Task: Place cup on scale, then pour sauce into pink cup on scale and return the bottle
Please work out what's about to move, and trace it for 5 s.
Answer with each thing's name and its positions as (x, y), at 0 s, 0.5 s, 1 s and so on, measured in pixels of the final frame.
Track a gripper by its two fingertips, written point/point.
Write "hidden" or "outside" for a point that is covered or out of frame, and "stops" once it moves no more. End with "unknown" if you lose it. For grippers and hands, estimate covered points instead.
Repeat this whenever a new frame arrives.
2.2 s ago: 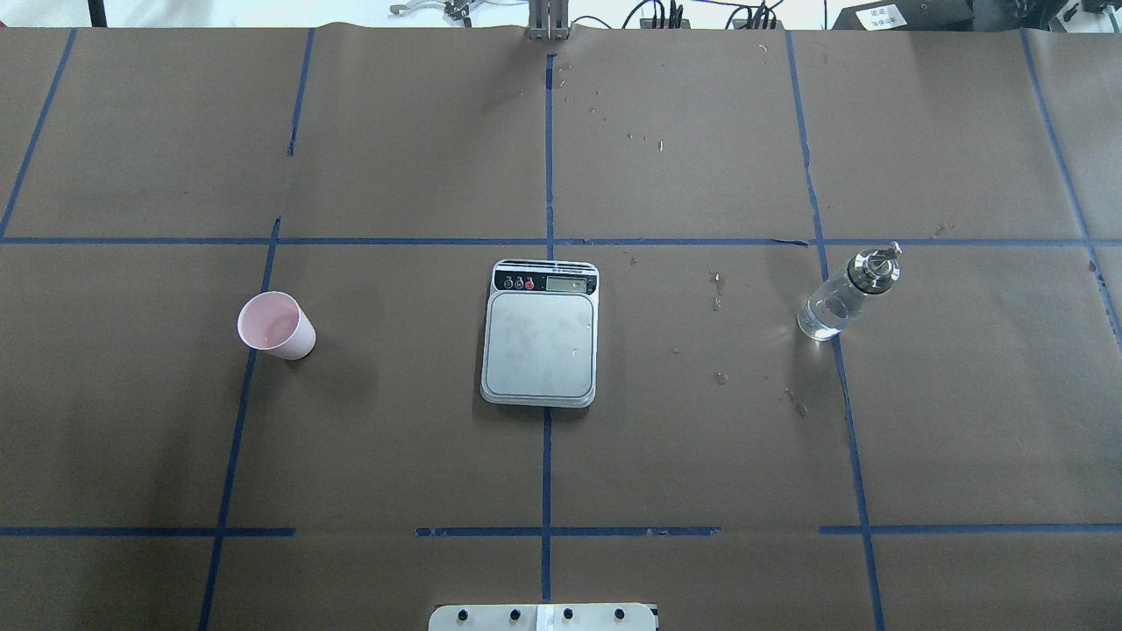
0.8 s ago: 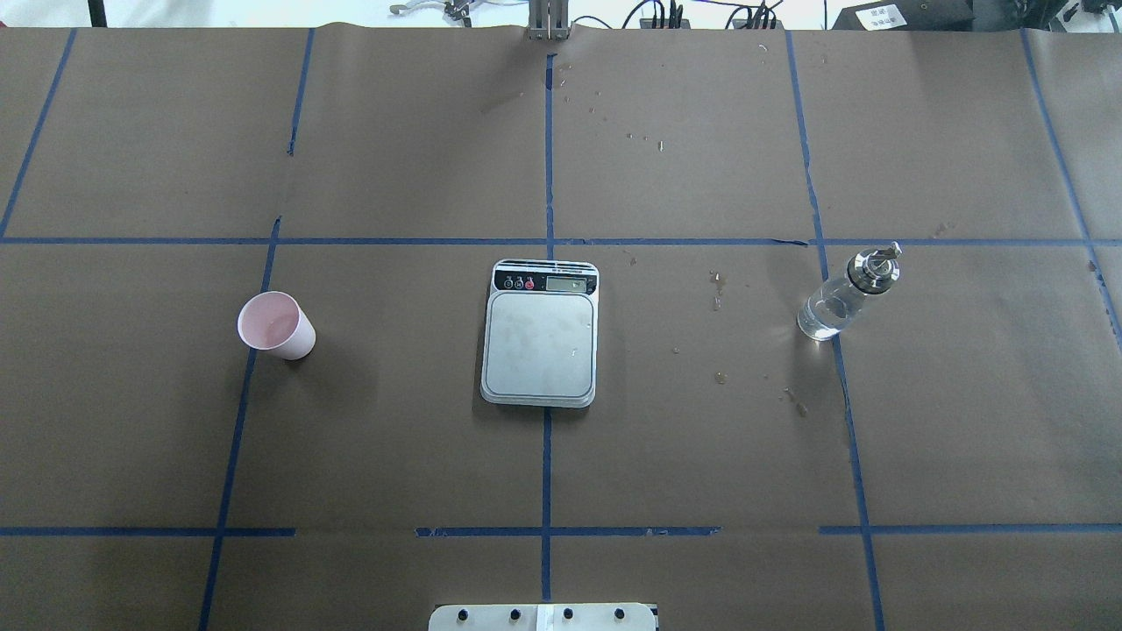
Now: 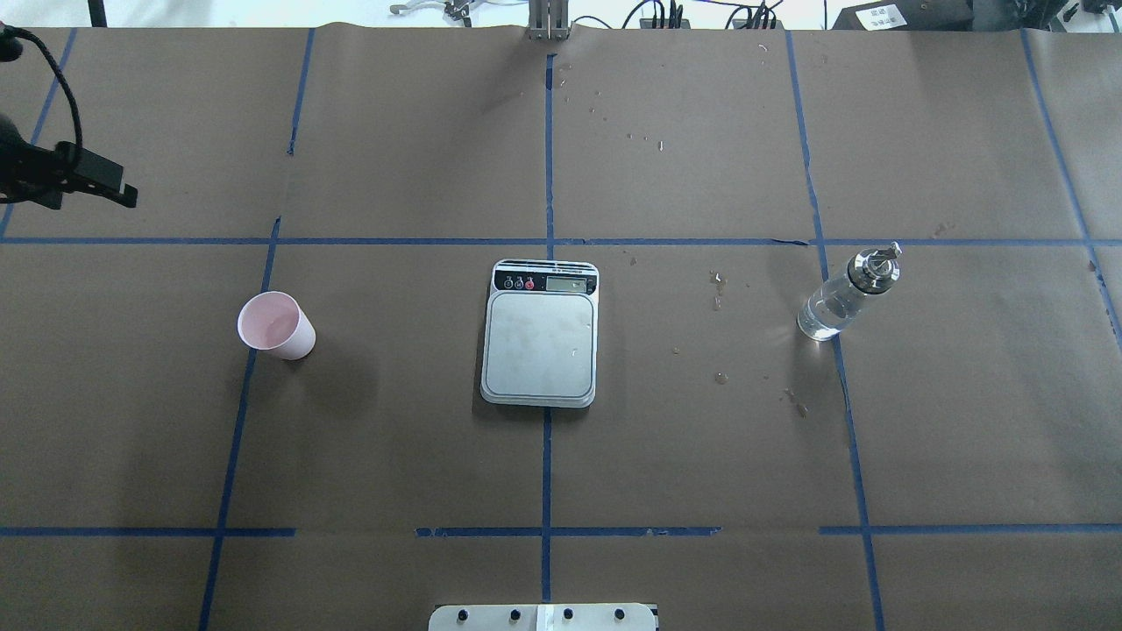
pink cup: (277, 326) (277, 326) (277, 326) (277, 326) (277, 326) (277, 326) (277, 326) (274, 317) (333, 299) (430, 279) (526, 259)
robot's left gripper: (61, 199)/(132, 199) (157, 249)/(227, 242) (188, 305)/(257, 297) (198, 327)/(266, 319) (200, 329)/(268, 321) (207, 338)/(274, 330) (233, 343)/(271, 339) (251, 332)/(253, 332) (261, 281)/(263, 281) (397, 239)/(399, 238) (501, 263)/(503, 262)

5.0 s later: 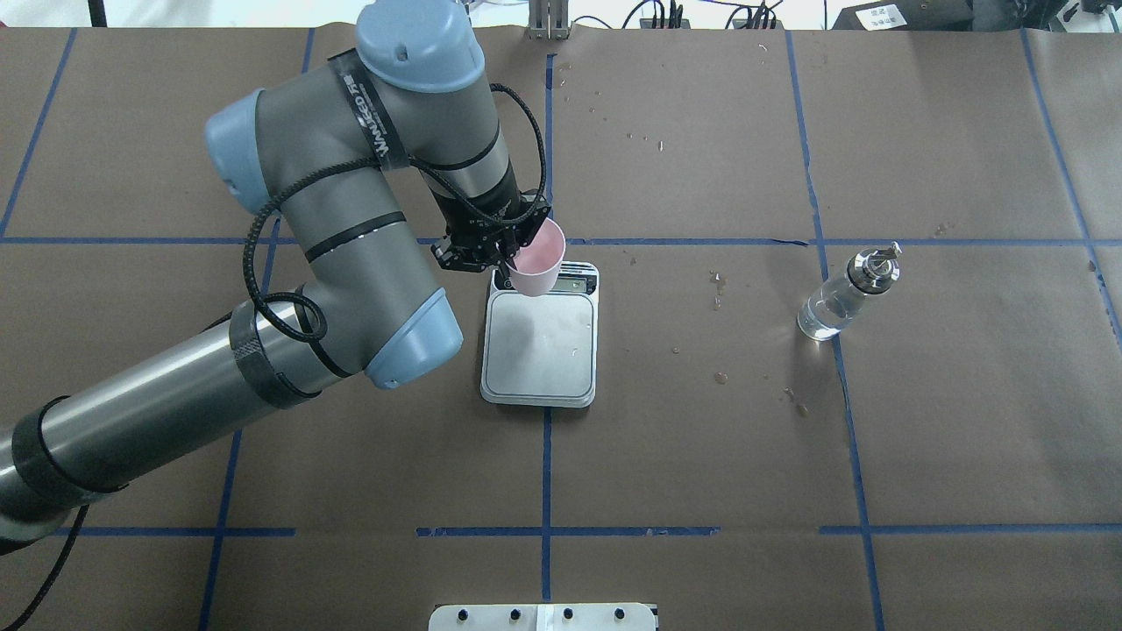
pink cup: (535, 258) (536, 278) (537, 297) (537, 313) stops
robot's left gripper: (503, 268)/(505, 267) (502, 300)/(505, 299) (510, 317)/(512, 316) (510, 325)/(512, 324) (493, 332)/(529, 315) (457, 328)/(527, 298) (380, 271)/(461, 247) (239, 179)/(326, 166) (67, 92)/(161, 99) outside/(62, 143) outside
robot's right gripper: outside outside outside outside outside outside outside (996, 282)/(1079, 284) (866, 343)/(947, 349) (878, 344)/(953, 345) (872, 324)/(939, 322)

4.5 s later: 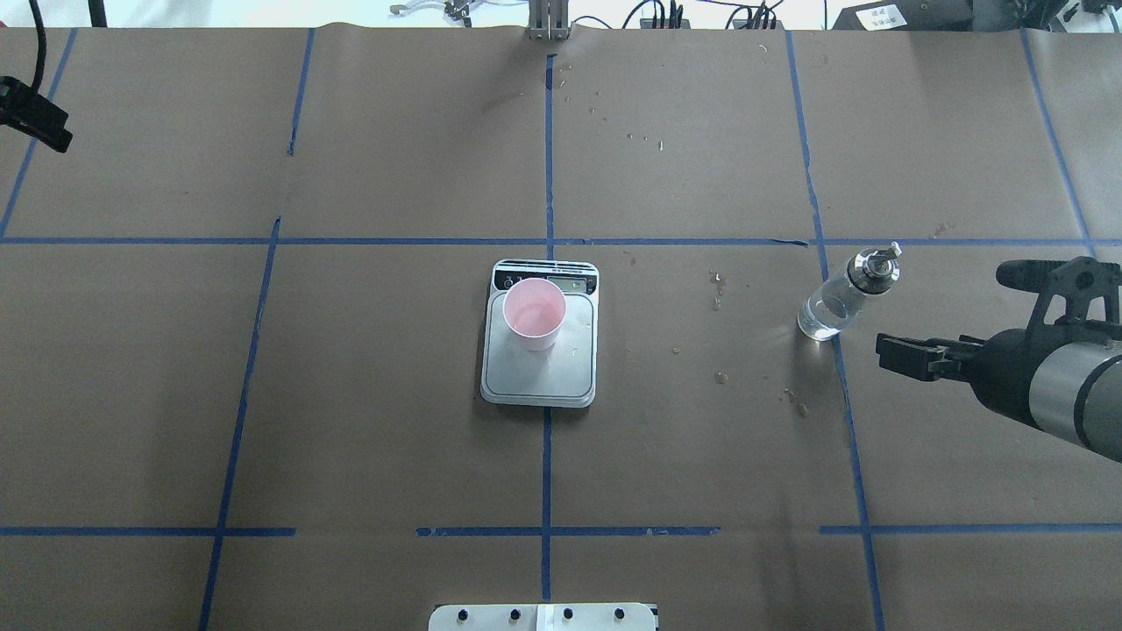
robot's left gripper: outside/(62, 143) outside outside outside outside outside stops
robot's right gripper: (878, 344)/(953, 345) (872, 324)/(939, 322) (867, 323)/(932, 315) (836, 333)/(901, 323) (841, 326)/(908, 322) (830, 326)/(899, 328) (812, 321)/(882, 324) (806, 320)/(875, 323) (801, 321)/(870, 323) (805, 313)/(873, 316) (801, 299)/(869, 303)

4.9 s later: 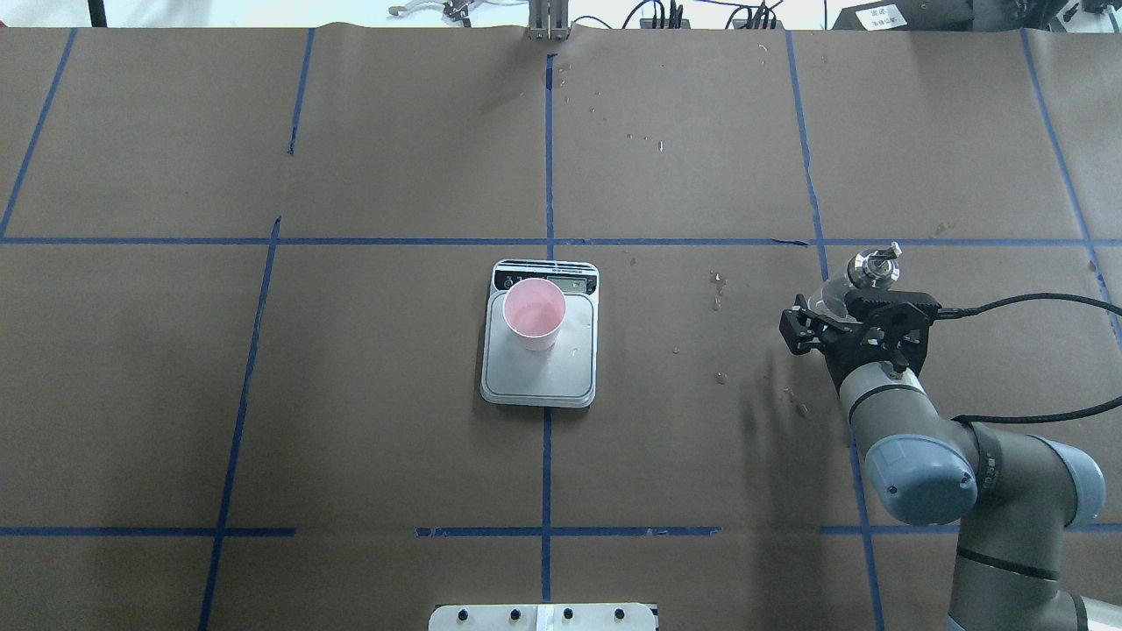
clear sauce bottle with metal spout: (847, 294) (847, 294) (846, 290) (842, 273) (828, 242) (806, 222) (785, 210) (765, 199) (731, 196) (698, 205) (680, 211)
robot's right gripper: (799, 301)/(867, 305) (805, 289)/(874, 294) (809, 283)/(874, 287) (812, 260)/(862, 264) (790, 232)/(843, 228) (758, 216)/(812, 206) (734, 209)/(787, 187) (729, 193)/(779, 159) (706, 206)/(746, 166) (684, 216)/(705, 171) (672, 226)/(683, 182)

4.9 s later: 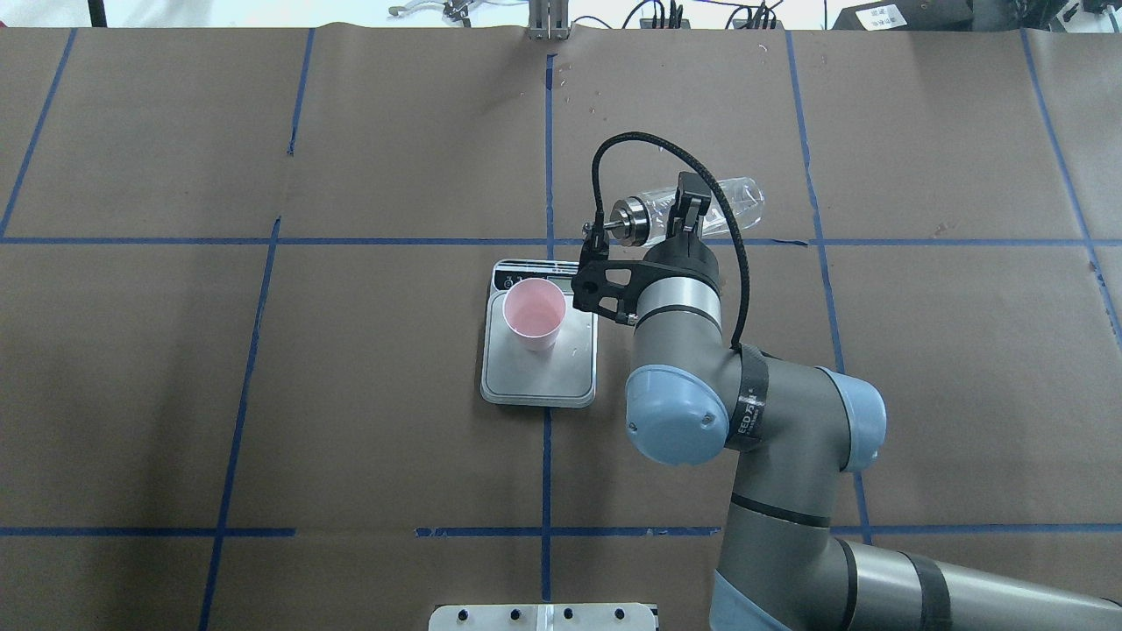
clear sauce bottle with metal spout: (682, 210) (671, 215) (660, 220) (656, 225) (656, 224) (659, 217) (661, 207) (658, 203) (652, 209) (657, 226) (694, 232)
robot's right gripper: (674, 225)/(686, 180) (660, 228)/(667, 186) (654, 229)/(657, 188) (653, 234)/(647, 197) (654, 233)/(642, 198) (658, 225)/(639, 192) (664, 213)/(633, 183) (659, 207)/(628, 177) (650, 217)/(634, 184) (640, 233)/(640, 197) (645, 242)/(660, 206)

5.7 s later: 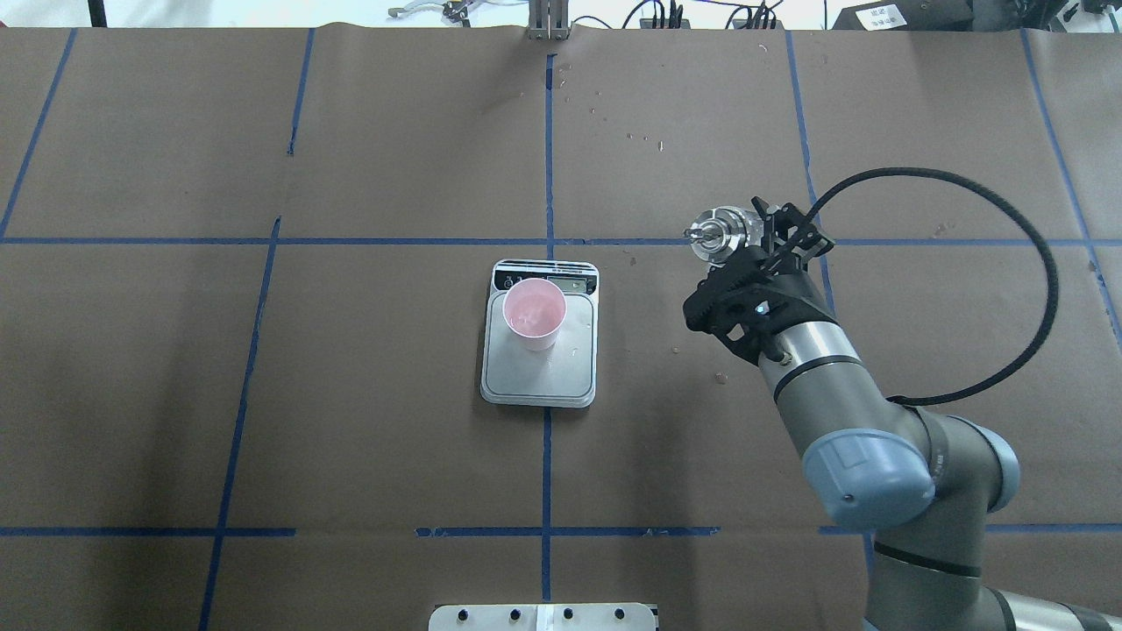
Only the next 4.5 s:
clear sauce bottle with metal spout: (747, 240) (824, 245) (838, 257) (859, 280) (891, 266) (903, 267) (898, 279) (880, 297) (872, 300) (868, 303)
robot's right gripper: (715, 243)/(756, 205) (792, 244)/(838, 208) (796, 263)/(837, 229) (822, 285)/(859, 255) (852, 270)/(891, 244) (874, 261)/(917, 240) (859, 276)/(901, 255) (844, 295)/(884, 278) (835, 298)/(875, 280) (831, 301)/(871, 283)

